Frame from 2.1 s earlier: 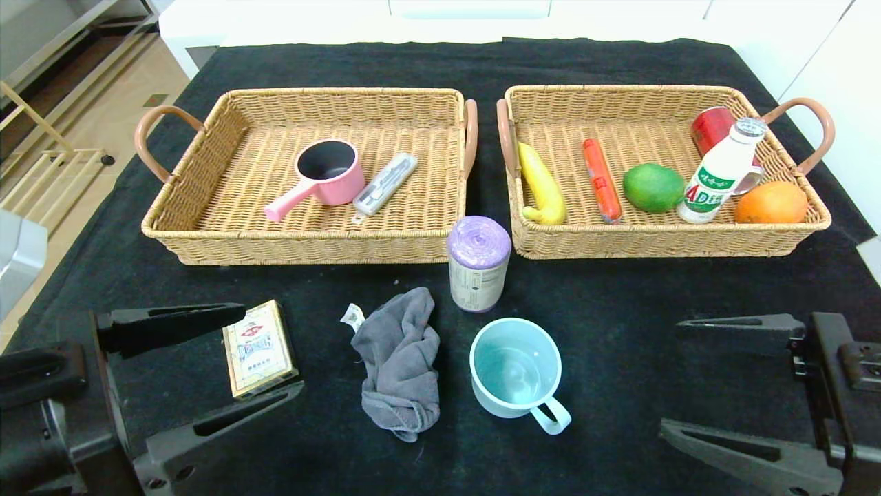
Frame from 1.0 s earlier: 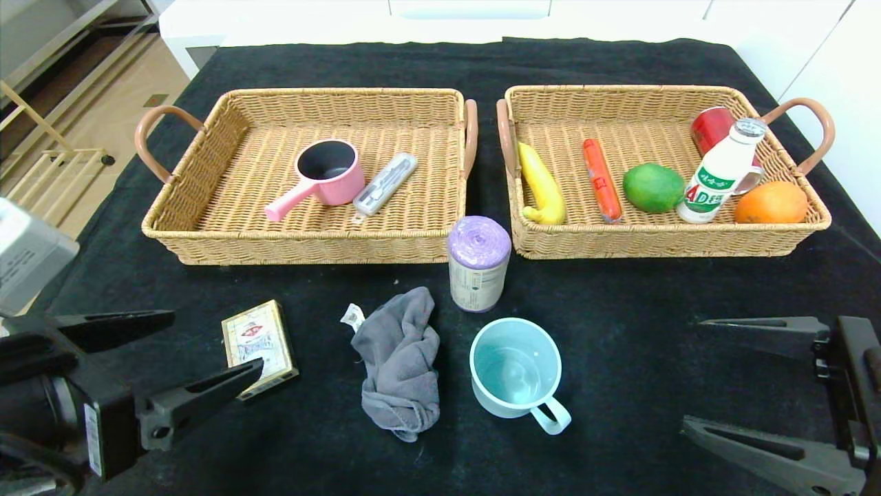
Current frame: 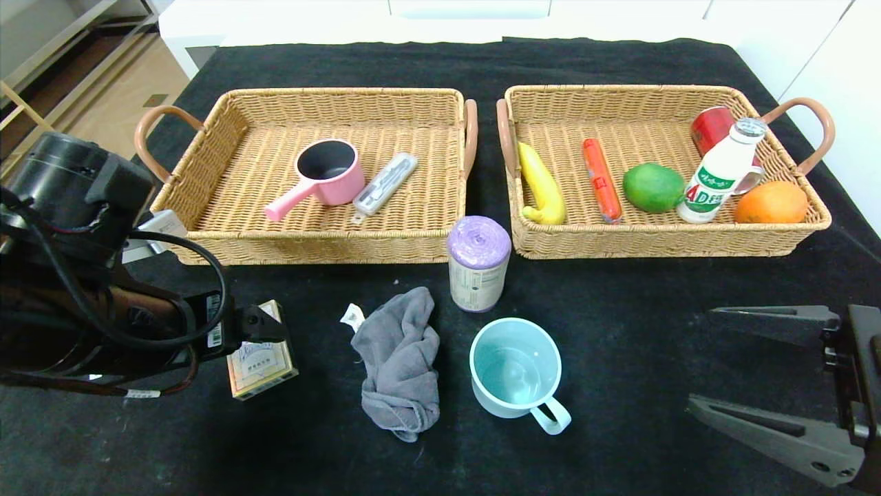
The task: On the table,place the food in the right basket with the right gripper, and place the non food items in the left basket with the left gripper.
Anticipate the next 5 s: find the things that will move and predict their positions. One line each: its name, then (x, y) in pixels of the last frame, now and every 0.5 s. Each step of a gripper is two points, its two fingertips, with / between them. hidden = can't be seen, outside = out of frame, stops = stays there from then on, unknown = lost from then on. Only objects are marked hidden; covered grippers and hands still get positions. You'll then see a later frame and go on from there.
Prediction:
gold and white card box: (259, 350) (259, 350) (259, 350) (259, 350) (256, 350) (247, 347) (237, 343) (226, 340) (221, 278) (217, 202) (250, 171)
left gripper: (248, 314)/(286, 333) (228, 332)/(298, 340) (224, 345)/(299, 349) (223, 345)/(299, 341) (225, 348)/(289, 342) (221, 346)/(281, 342) (214, 342)/(274, 341) (208, 338)/(267, 339) (214, 280)/(264, 284) (224, 209)/(261, 215) (258, 180)/(292, 186)
right gripper: (709, 310)/(690, 402) (709, 310)/(687, 402) (707, 312)/(686, 404) (705, 314)/(684, 405) stops

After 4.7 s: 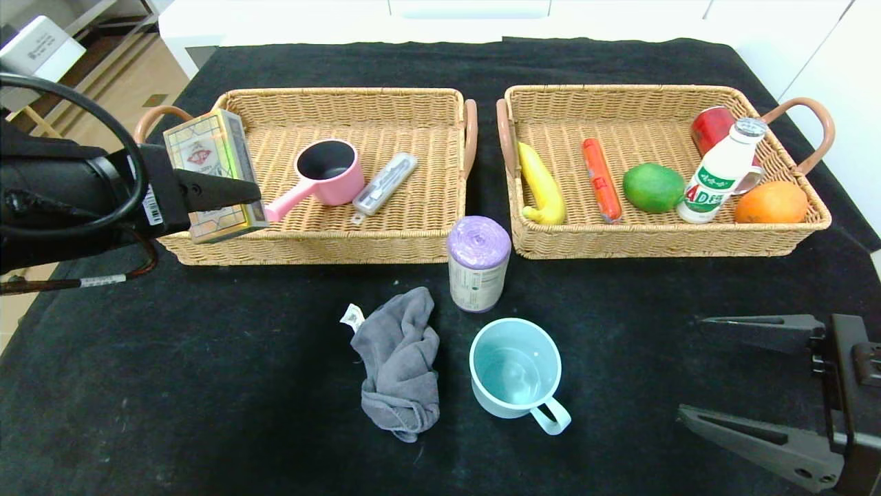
gold and white card box: (216, 176) (267, 168) (317, 160) (367, 159) (406, 176) (418, 169) stops
left gripper: (227, 185)/(260, 192) (273, 177)/(307, 184) (320, 170)/(355, 176) (355, 165)/(394, 170) (352, 171)/(400, 178) (351, 198)/(397, 211) (347, 240)/(396, 259) (360, 280)/(421, 298) (362, 323)/(428, 335) (361, 354)/(424, 364) (369, 356)/(421, 364)

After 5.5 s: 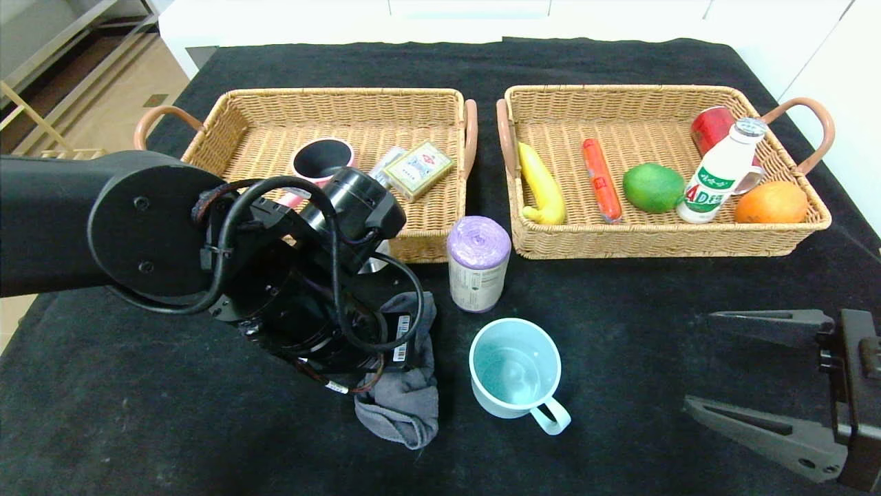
grey cloth: (398, 369) (394, 371) (389, 371) (376, 347) (357, 307) (344, 252) (339, 168) (335, 121) (348, 120) (361, 124) (379, 153)
left gripper: (377, 358)/(417, 364) (388, 360)/(409, 365) (383, 359)/(404, 363) (370, 331)/(390, 336) (353, 287)/(372, 292) (338, 233)/(356, 238) (330, 158)/(347, 161) (325, 125)/(341, 126) (345, 120)/(363, 120) (362, 117)/(383, 117) (360, 124)/(396, 123)

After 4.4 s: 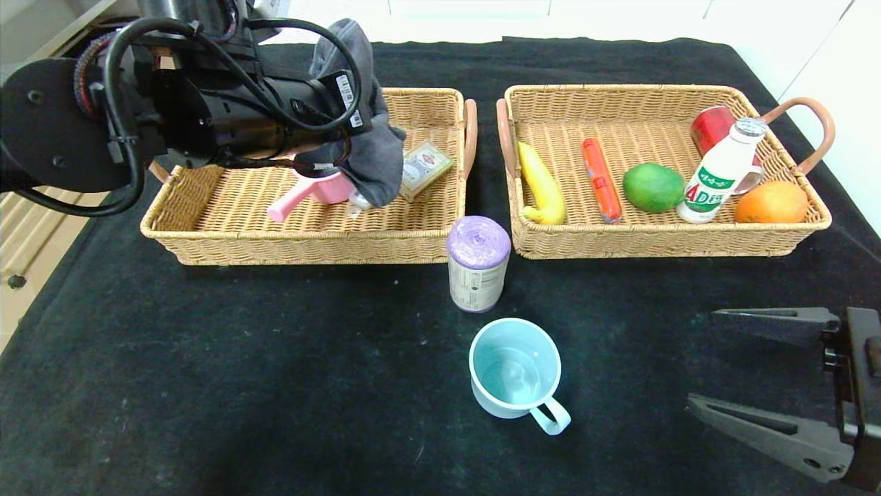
grey cloth: (358, 118) (376, 147) (394, 176) (394, 176) (394, 176) (394, 176) hidden hidden hidden hidden hidden
left gripper: (362, 116)/(380, 116) (360, 123)/(394, 122) (358, 130)/(407, 128) (404, 178)/(455, 184) (445, 224)/(497, 238) (453, 245)/(511, 262) (454, 253)/(520, 267) (451, 256)/(527, 268) (448, 260)/(531, 270) (454, 262)/(516, 269) (454, 263)/(515, 269)
right gripper: (712, 311)/(688, 401) (714, 311)/(690, 402) (716, 311)/(692, 402) (722, 311)/(699, 405) (728, 310)/(707, 407) (737, 309)/(716, 407) stops

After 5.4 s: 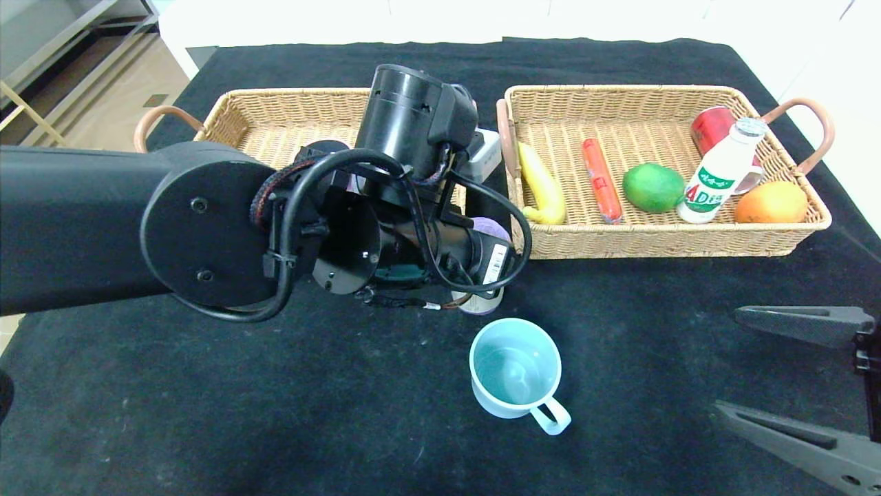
purple roll with label: (478, 265) (461, 238) (423, 176) (407, 131) (415, 140) (424, 165) (432, 190) stops
left gripper: (454, 263)/(515, 270) (441, 233)/(496, 239) (409, 161)/(455, 161) (391, 118)/(437, 113) (393, 129)/(444, 124) (396, 150)/(452, 144) (399, 171)/(460, 164) (396, 175)/(452, 177) (393, 228)/(432, 234) (395, 278)/(420, 284) (417, 298)/(437, 304)

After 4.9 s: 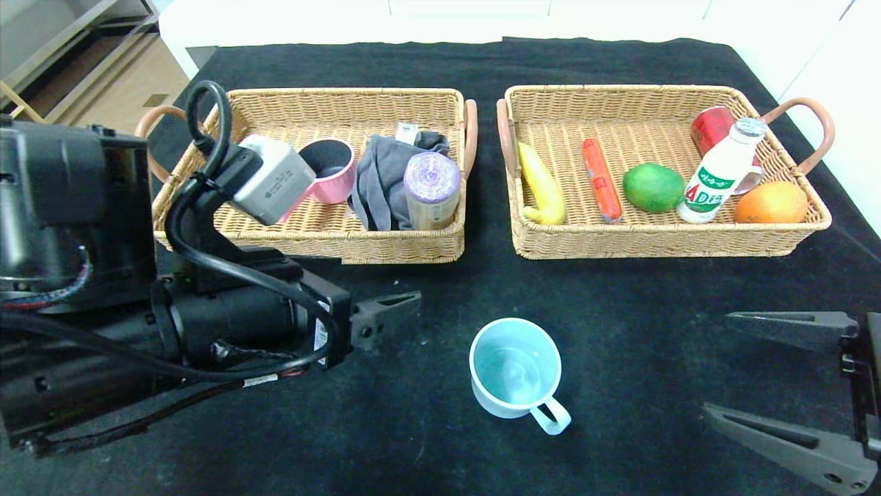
light blue mug: (516, 371) (516, 371) (516, 371) (516, 371) (516, 371) (515, 370) (509, 369) (450, 334) (384, 293) (312, 241) (256, 182)
left gripper: (405, 292)/(421, 298) (451, 315)/(478, 322) (482, 328)/(519, 335) (479, 354)/(523, 363) (467, 366)/(509, 370) (466, 369)/(501, 372) (470, 369)/(488, 372) (418, 330)/(433, 333) (358, 285)/(371, 288) (291, 232)/(304, 235) (235, 180)/(248, 182)

